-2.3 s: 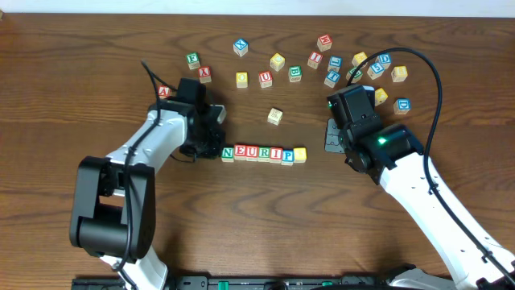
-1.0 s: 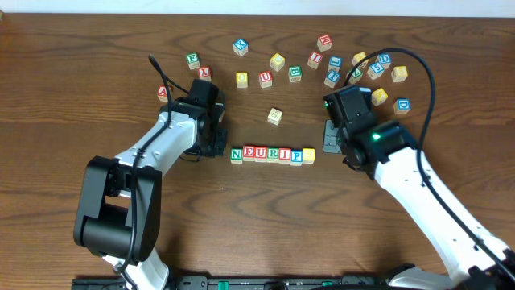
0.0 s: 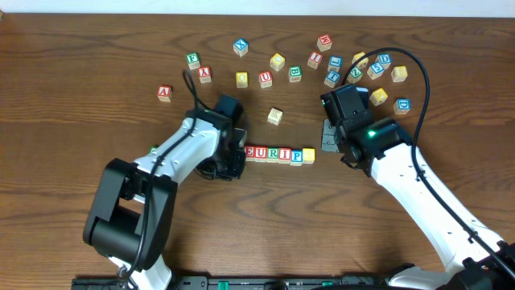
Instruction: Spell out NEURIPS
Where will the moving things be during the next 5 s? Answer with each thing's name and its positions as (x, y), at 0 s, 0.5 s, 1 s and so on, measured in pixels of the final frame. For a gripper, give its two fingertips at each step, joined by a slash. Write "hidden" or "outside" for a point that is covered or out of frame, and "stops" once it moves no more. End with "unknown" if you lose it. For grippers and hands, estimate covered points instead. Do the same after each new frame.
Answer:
robot's left gripper: (229, 177)/(230, 177) (232, 173)/(233, 173) (234, 169)/(235, 169) (236, 164)/(237, 165) (236, 165)/(237, 165) (236, 164)/(237, 164) (237, 164)/(238, 164) (237, 163)/(238, 163) (237, 163)/(238, 163) (237, 162)/(239, 162) (234, 169)/(235, 170)

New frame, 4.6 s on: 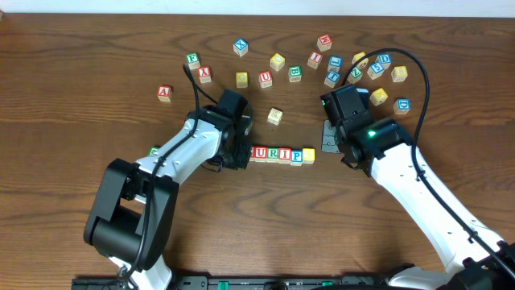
robot's left gripper: (237, 162)/(238, 162) (234, 170)/(235, 170) (234, 154)/(235, 154) (221, 145)/(222, 145) (221, 144)/(222, 145) stops
robot's right gripper: (342, 134)/(342, 134) (340, 135)/(340, 135) (327, 144)/(327, 144) (297, 159)/(297, 159) (293, 165)/(293, 165) (296, 173)/(296, 173) (296, 173)/(296, 173) (294, 178)/(294, 178) (296, 176)/(296, 176) stops

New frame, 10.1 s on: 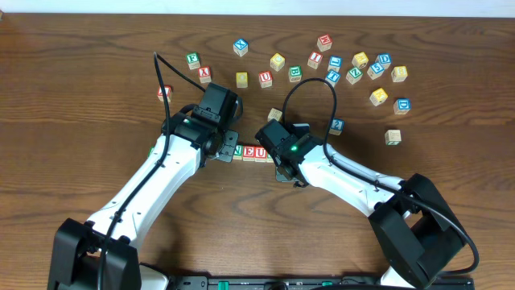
robot's left gripper: (218, 141)/(219, 142) (218, 141)/(219, 142) (218, 141)/(219, 142) (217, 142)/(219, 143) (218, 150)/(219, 150) (220, 151)/(221, 151) (220, 152)/(222, 153) (221, 151)/(222, 152) (227, 153)/(229, 154) (229, 154)/(230, 154) (223, 149)/(224, 149)
robot's right gripper: (300, 168)/(300, 168) (300, 168)/(300, 168) (299, 171)/(299, 171) (297, 171)/(297, 171) (305, 147)/(305, 147) (312, 150)/(312, 150) (313, 151)/(313, 151) (315, 151)/(315, 151) (318, 149)/(318, 149) (319, 148)/(319, 148) (338, 141)/(338, 141)

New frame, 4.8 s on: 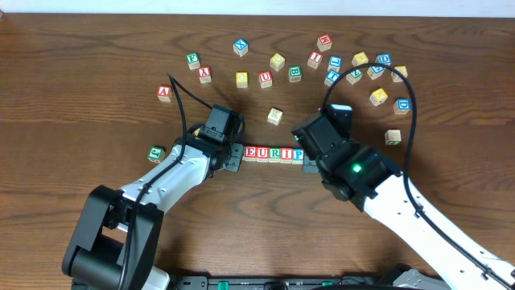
robot's left gripper: (227, 152)/(228, 152) (199, 128)/(201, 128) (170, 100)/(190, 100) (158, 92)/(200, 91) (159, 92)/(200, 92) (159, 92)/(200, 92) (150, 106)/(193, 106) (145, 131)/(189, 133) (153, 147)/(197, 156) (158, 160)/(200, 169) (162, 160)/(204, 173)
robot's right gripper: (326, 147)/(326, 147) (361, 127)/(361, 127) (357, 97)/(395, 102) stops

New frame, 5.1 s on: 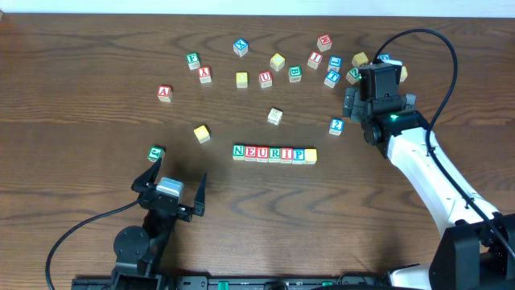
robot's right gripper: (357, 95)/(398, 101) (357, 95)/(398, 101) (357, 95)/(398, 101) (357, 95)/(398, 101) (357, 95)/(398, 101) (365, 84)/(410, 92) (362, 131)/(410, 125) (348, 169)/(391, 153) (349, 174)/(393, 159) stops

